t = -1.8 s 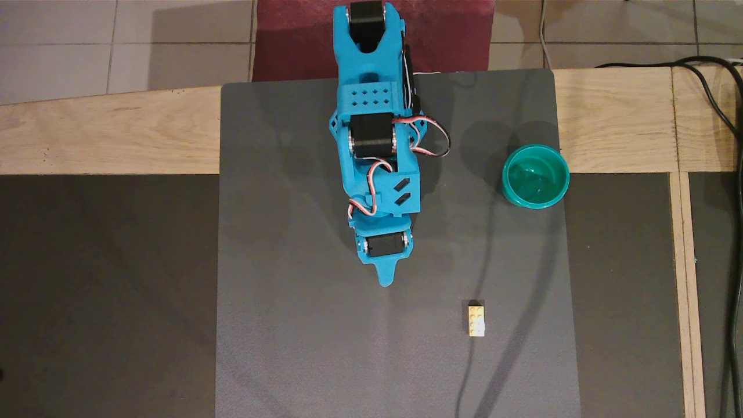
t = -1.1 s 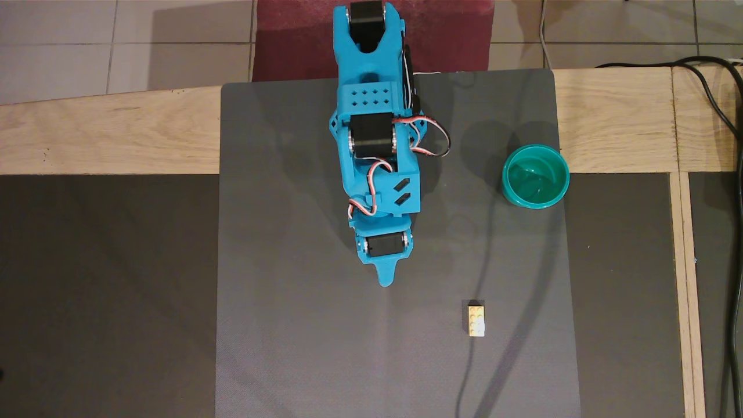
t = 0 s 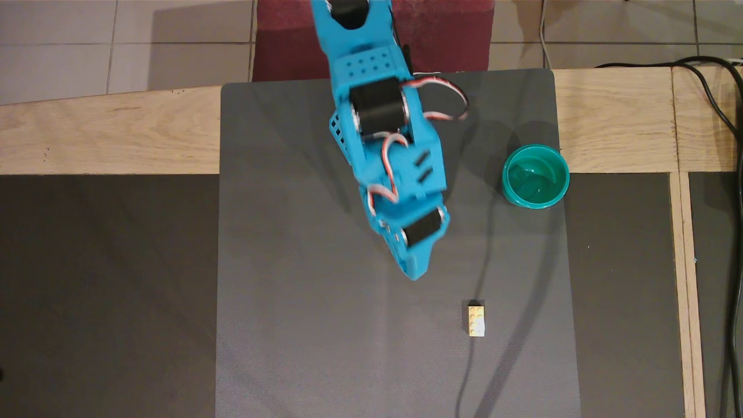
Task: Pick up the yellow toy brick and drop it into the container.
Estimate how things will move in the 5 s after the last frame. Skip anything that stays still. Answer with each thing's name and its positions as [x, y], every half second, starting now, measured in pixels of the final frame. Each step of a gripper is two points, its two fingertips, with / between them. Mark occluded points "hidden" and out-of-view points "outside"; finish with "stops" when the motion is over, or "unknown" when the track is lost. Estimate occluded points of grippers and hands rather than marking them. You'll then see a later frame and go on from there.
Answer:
blue robot gripper: [416, 278]/[412, 275] [457, 309]/[451, 307] [486, 311]/[478, 311] [492, 311]/[480, 314] [502, 313]/[476, 320] [502, 313]/[470, 322] [491, 316]/[466, 322] [493, 319]/[468, 323] [488, 317]/[472, 320] [532, 281]/[518, 290] [547, 227]/[538, 239]

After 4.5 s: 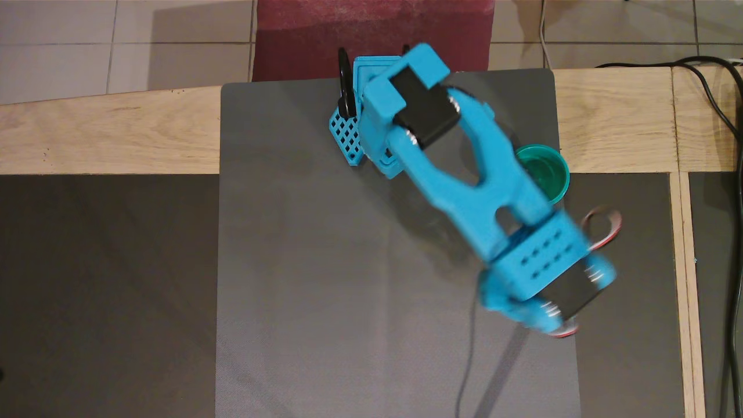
yellow toy brick: hidden hidden [568, 166] [568, 166] [555, 172] [534, 182] [526, 186] stops
blue robot gripper: [531, 284]/[517, 294] [546, 231]/[537, 242] [562, 177]/[557, 191] [568, 156]/[565, 171] [568, 150]/[564, 168] [569, 140]/[563, 164] [514, 193]/[508, 207] [423, 288]/[418, 281] [367, 256]/[366, 250] [366, 281]/[366, 275] [371, 293]/[371, 287]

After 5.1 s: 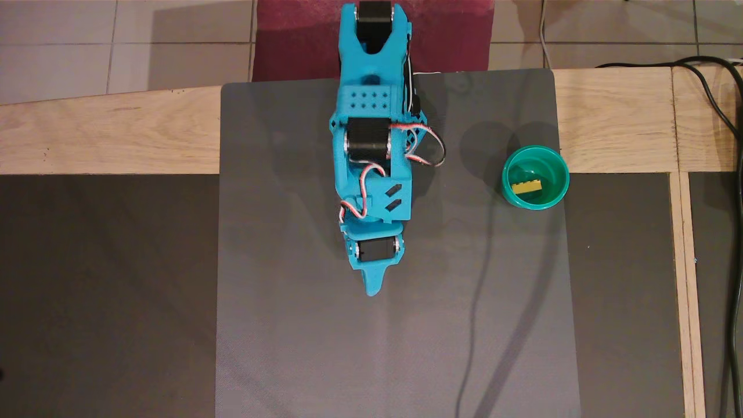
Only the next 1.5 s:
blue robot gripper: [371, 294]/[371, 288] [371, 295]/[371, 289] [385, 295]/[384, 289] [396, 295]/[394, 289]

